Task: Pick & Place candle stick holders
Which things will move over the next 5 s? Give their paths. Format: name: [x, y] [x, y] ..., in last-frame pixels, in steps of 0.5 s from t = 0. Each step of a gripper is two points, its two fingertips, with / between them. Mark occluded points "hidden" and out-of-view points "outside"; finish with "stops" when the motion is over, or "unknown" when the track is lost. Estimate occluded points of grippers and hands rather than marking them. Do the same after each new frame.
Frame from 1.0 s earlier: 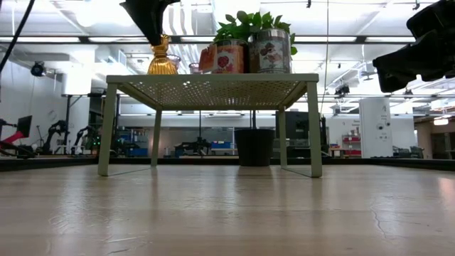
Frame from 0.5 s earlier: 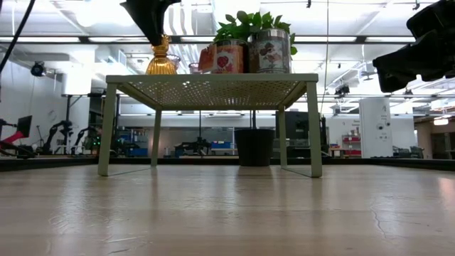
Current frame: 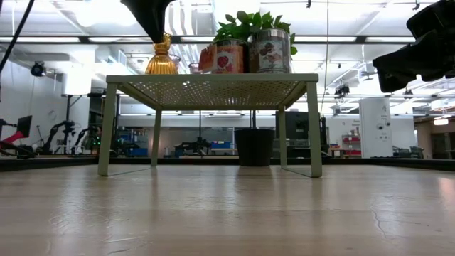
robot's left gripper: [165, 41]/[162, 41] [165, 40]/[161, 41] [172, 21]/[169, 20] outside outside [85, 3]/[84, 3] [69, 26]/[68, 25] [74, 35]/[73, 34] stops

